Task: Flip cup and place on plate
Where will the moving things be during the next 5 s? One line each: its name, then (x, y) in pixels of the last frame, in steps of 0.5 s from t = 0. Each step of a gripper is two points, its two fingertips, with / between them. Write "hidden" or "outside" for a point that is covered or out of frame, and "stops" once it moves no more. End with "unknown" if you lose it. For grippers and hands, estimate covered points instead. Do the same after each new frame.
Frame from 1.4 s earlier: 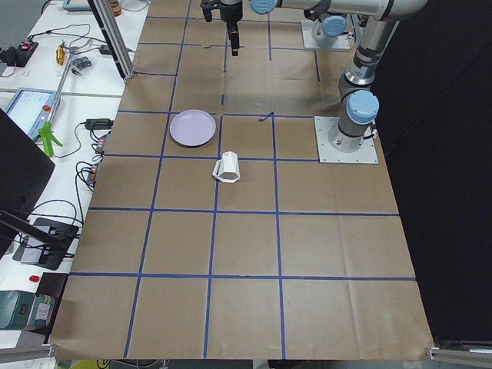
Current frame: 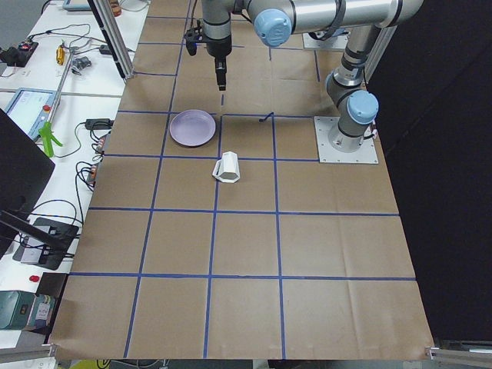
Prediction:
white faceted cup: (227, 168) (227, 168) (227, 168) (227, 168) (227, 168) (227, 167) (227, 164) (227, 162) (224, 147) (218, 122) (212, 97)
black robot gripper: (222, 91)/(223, 82) (222, 124)/(223, 117) (222, 158)/(222, 153) (223, 178)/(223, 177) (227, 167)/(227, 173) (230, 159)/(229, 169) (230, 157)/(229, 165) (230, 156)/(230, 161) (226, 143)/(226, 146) (220, 120)/(220, 121) (214, 97)/(214, 96)

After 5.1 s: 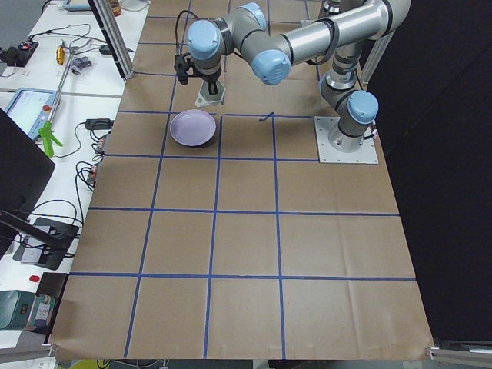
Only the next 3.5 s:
white faceted cup: (211, 92) (203, 96) (197, 102) (196, 110) (194, 118) stops
black robot gripper: (213, 93)/(213, 91) (207, 93)/(207, 91) (201, 95)/(201, 92) (198, 103)/(198, 99) (195, 111)/(196, 106) (203, 96)/(204, 90) (217, 69)/(218, 62) (229, 55)/(230, 49)

